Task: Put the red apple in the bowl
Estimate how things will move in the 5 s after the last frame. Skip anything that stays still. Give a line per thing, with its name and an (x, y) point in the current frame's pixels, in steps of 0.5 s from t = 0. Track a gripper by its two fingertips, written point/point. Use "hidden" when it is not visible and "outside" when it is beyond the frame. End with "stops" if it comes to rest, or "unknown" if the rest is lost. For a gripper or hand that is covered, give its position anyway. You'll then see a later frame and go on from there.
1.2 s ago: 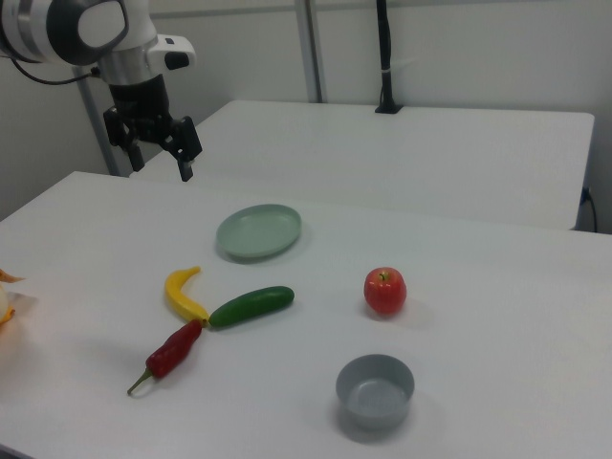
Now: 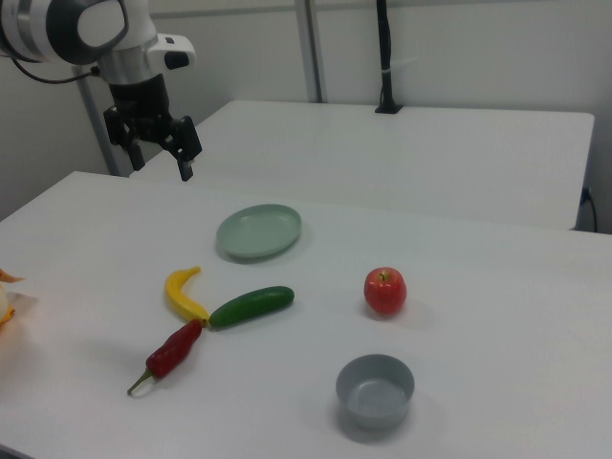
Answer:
red apple: (384, 291) (384, 291) (384, 291) (384, 291) (384, 291) (384, 291) (384, 291) (384, 290) (382, 277) (376, 265) (333, 266)
gripper: (186, 178)/(142, 169) (185, 179)/(141, 169) (205, 187)/(160, 177) (305, 187)/(259, 181) (371, 221)/(328, 215) (398, 256)/(355, 252) (404, 275)/(362, 273) (403, 289)/(362, 288) (400, 291)/(365, 290) (395, 264)/(360, 263) (344, 226)/(306, 223)

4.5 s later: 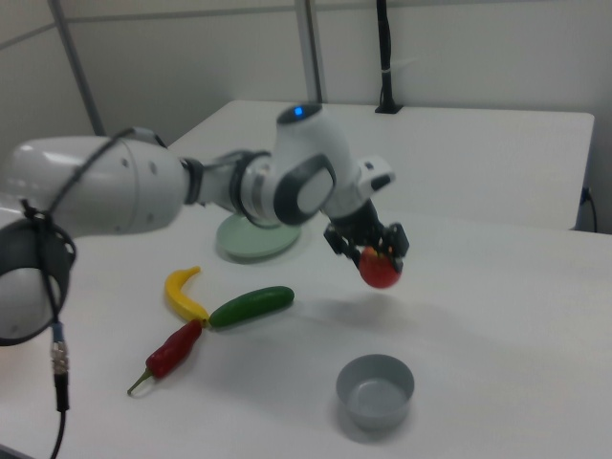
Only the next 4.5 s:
red apple: (380, 265) (337, 266) (294, 267) (303, 295) (343, 332) (369, 359) (375, 375) (377, 383) stops
gripper: (397, 268)/(362, 267) (349, 227)/(311, 224) (298, 246)/(255, 242) (319, 302)/(272, 297) (375, 335)/(329, 333) (396, 363)/(351, 361) (398, 383)/(355, 380) (407, 371)/(353, 366) (387, 288)/(335, 283) (264, 173)/(221, 159)

